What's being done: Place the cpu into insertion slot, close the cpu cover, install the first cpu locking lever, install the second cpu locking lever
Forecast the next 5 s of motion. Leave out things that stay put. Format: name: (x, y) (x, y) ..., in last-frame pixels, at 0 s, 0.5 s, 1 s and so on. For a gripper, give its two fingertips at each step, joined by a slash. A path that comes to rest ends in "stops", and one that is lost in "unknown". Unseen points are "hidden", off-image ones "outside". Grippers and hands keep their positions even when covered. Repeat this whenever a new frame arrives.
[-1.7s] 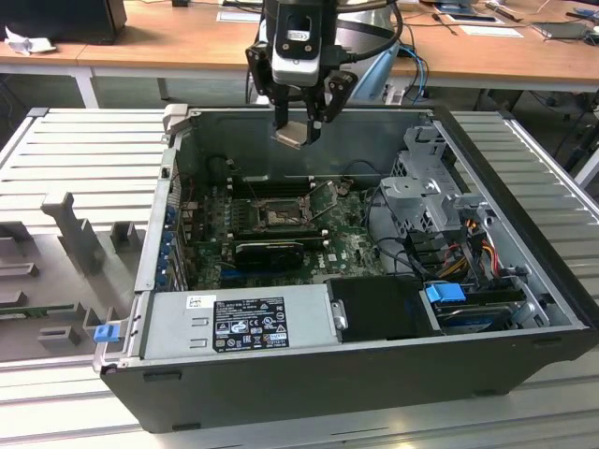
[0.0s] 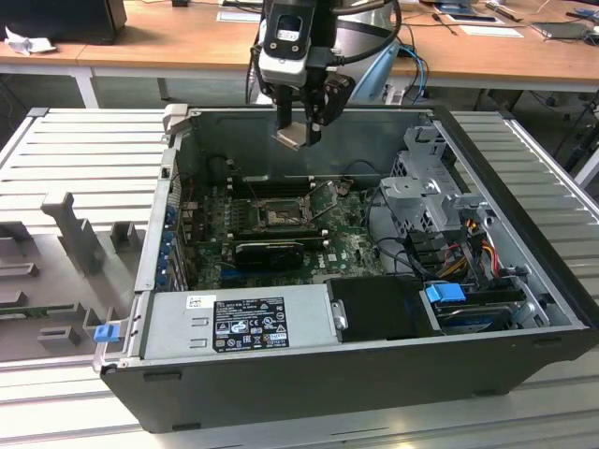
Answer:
square silver CPU: (295, 136) (295, 136) (296, 137) (296, 138) (297, 138) (297, 139) (298, 139) (299, 141) (301, 142) stops
gripper: (311, 144)/(287, 130) (311, 146)/(289, 130) (310, 147)/(291, 131) (310, 148)/(292, 131) (310, 149)/(294, 132) (309, 150)/(295, 132) (308, 151)/(297, 133) (308, 153)/(298, 134) (307, 155)/(300, 136) stops

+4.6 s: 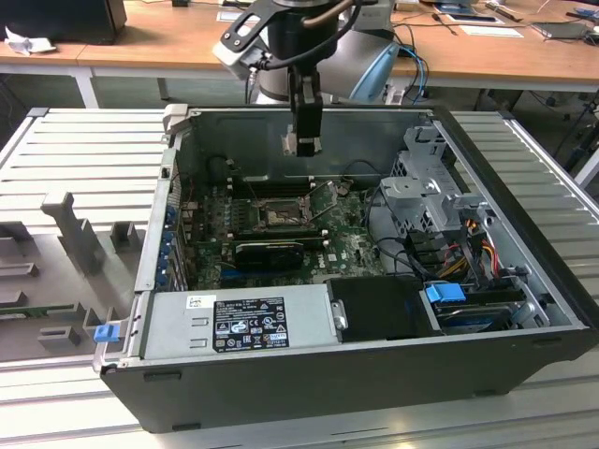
square silver CPU: (301, 144) (302, 146) (302, 147) (302, 149) (301, 151) (301, 153) (300, 156) (299, 158) (299, 161) (299, 163) (299, 166)
gripper: (305, 156)/(302, 137) (304, 157)/(303, 138) (302, 159)/(305, 140) (301, 161)/(307, 142) (299, 162)/(308, 144) (298, 164)/(308, 146) (298, 168)/(306, 149) (300, 170)/(304, 151) (300, 171)/(304, 152) stops

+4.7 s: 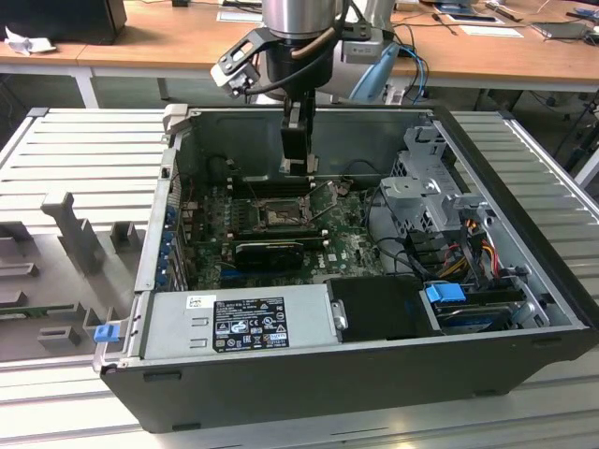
square silver CPU: (299, 165) (298, 167) (298, 170) (297, 173) (296, 177) (295, 181) (294, 186) (292, 191) (291, 197) (290, 202) (288, 205)
gripper: (299, 176)/(303, 156) (299, 178)/(302, 158) (299, 182)/(300, 162) (299, 187)/(297, 168) (299, 189)/(296, 169) (300, 193)/(294, 174) (299, 197)/(292, 178) (297, 207)/(292, 187) (296, 211)/(293, 192) (292, 215)/(289, 195) (289, 218)/(286, 198)

